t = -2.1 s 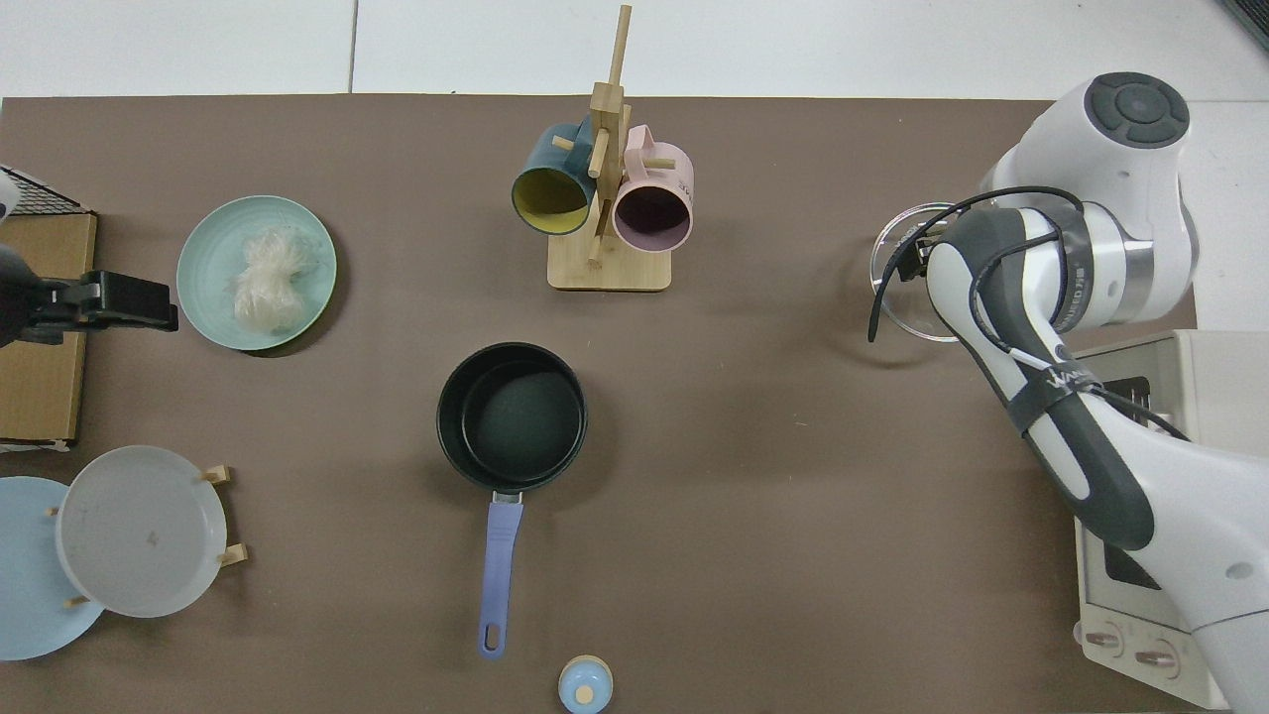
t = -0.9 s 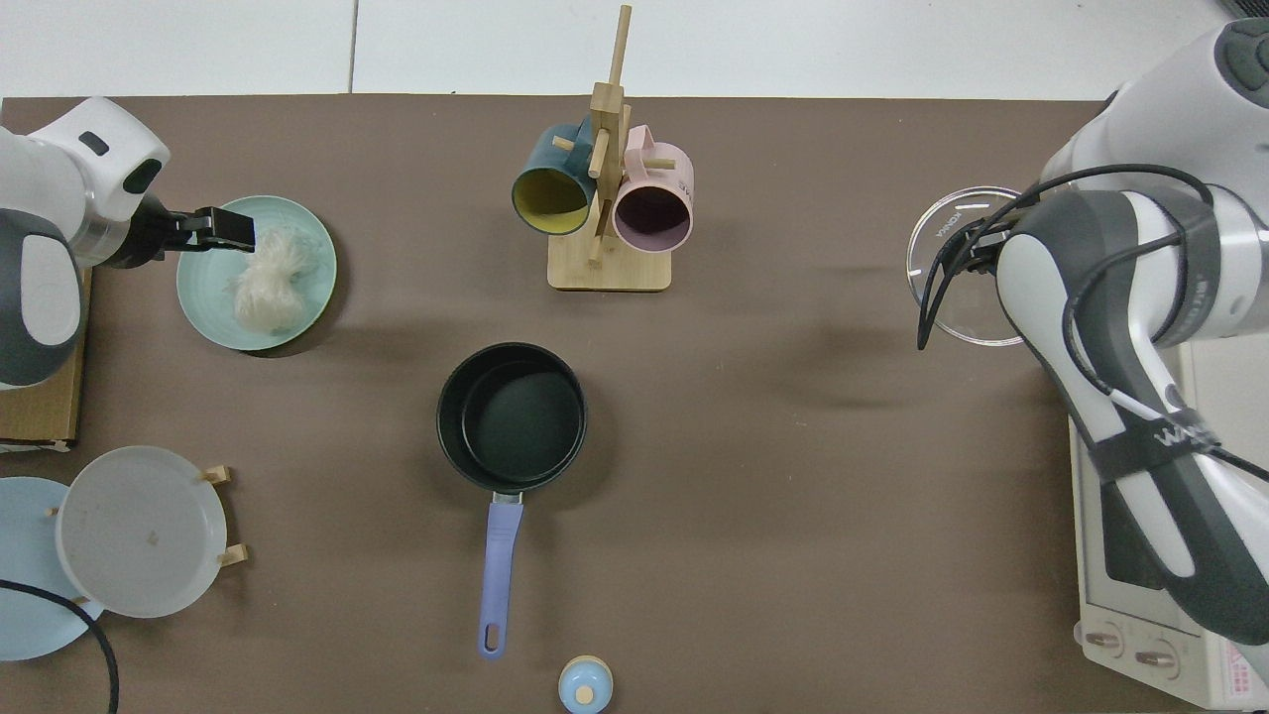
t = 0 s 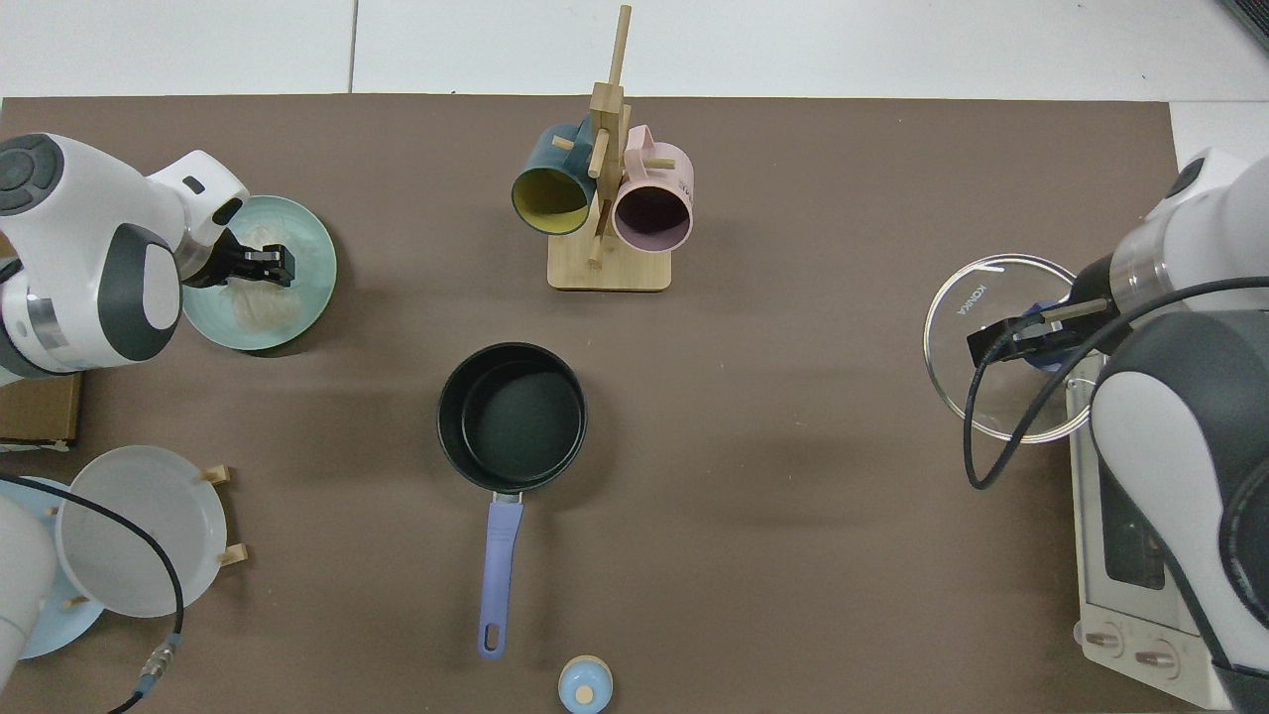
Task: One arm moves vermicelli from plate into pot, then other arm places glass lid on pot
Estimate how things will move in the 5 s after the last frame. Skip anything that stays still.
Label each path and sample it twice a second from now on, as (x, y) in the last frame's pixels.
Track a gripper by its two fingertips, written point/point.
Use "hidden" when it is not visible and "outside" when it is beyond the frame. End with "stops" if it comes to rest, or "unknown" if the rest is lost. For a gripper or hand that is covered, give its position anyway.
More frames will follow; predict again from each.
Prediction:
white vermicelli bundle: (264, 280) (233, 274) (304, 338) (474, 428) (489, 427) (521, 427) (523, 424) (523, 422) hidden hidden hidden
glass lid with blue knob: (1015, 349) (1019, 351) (1029, 344) (1012, 342) (954, 355) (821, 389) (809, 389) (791, 391) hidden hidden hidden
robot's left gripper: (288, 282)/(247, 285) (253, 285)/(207, 293) (447, 384)/(403, 399) (496, 416)/(458, 432) (538, 421)/(502, 435) (541, 414)/(489, 432) (452, 356)/(368, 378) (216, 323)/(111, 337) (180, 328)/(76, 334) (232, 328)/(130, 330) (230, 327)/(129, 331)
robot's right gripper: (1049, 344)/(1006, 353) (1061, 351)/(1017, 358) (1052, 339)/(1008, 347) (1044, 340)/(1000, 349) (899, 373)/(854, 379) (849, 388)/(805, 393) (826, 391)/(782, 392) (691, 393)/(649, 388) (574, 419)/(535, 409) (541, 420)/(505, 407) (531, 411)/(498, 397)

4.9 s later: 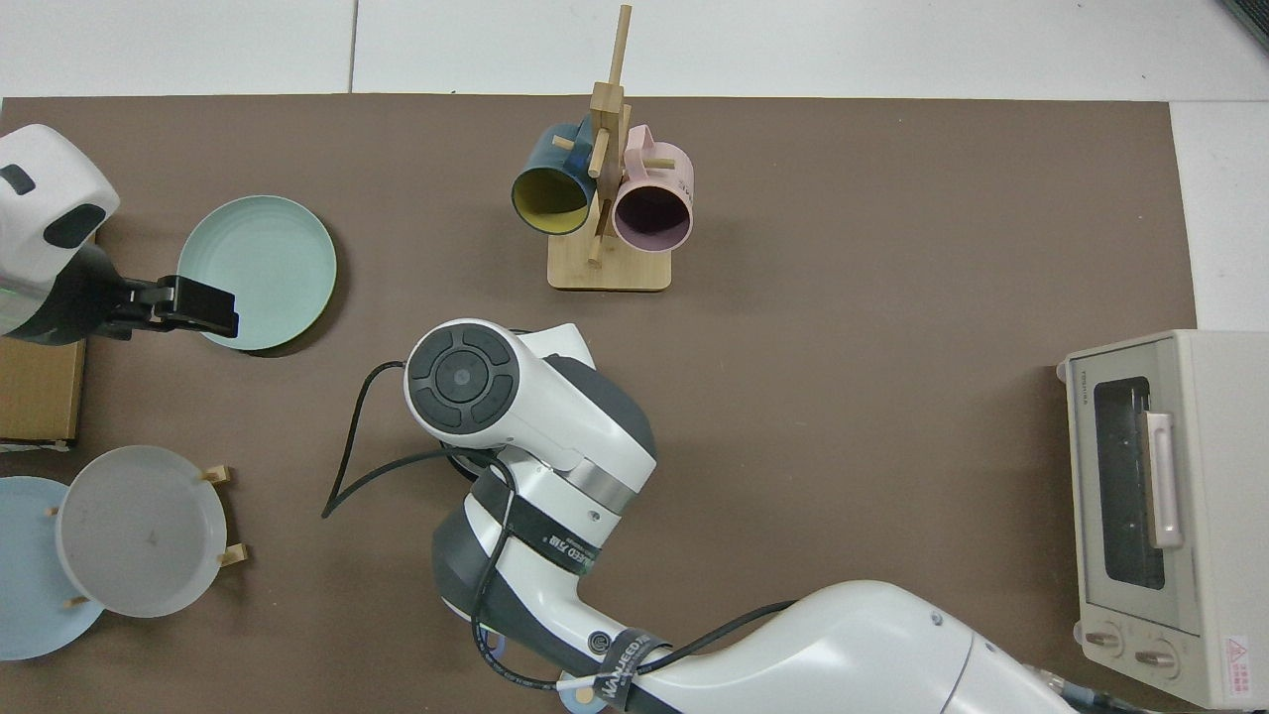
robot's right gripper: (532, 412)/(499, 398) (533, 426)/(500, 413) (531, 433)/(498, 420) (531, 431)/(498, 418) (532, 429)/(499, 416) (527, 423)/(495, 409) (534, 425)/(502, 410) (538, 431)/(481, 405) (542, 449)/(462, 422) (607, 408)/(514, 401) (788, 307)/(688, 307)

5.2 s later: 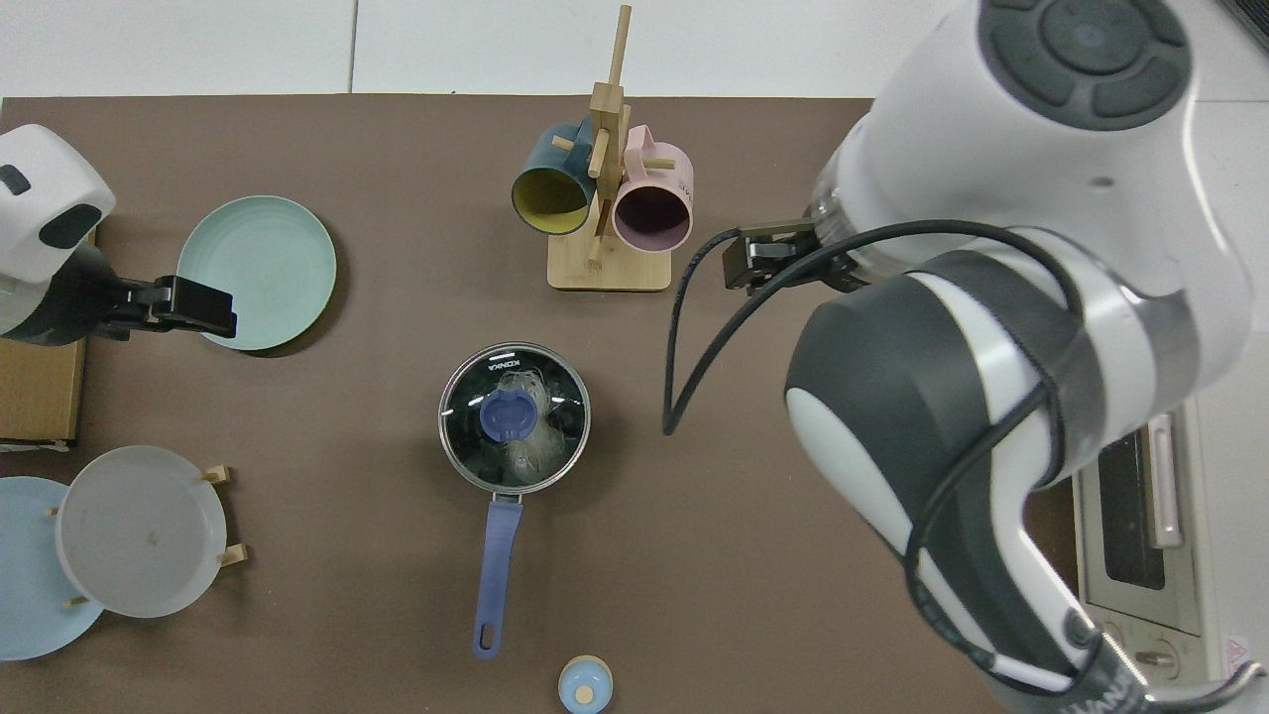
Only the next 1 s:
robot's right gripper: (895, 267)/(791, 275) (1126, 268)/(1021, 281) (1258, 320)/(1145, 332)

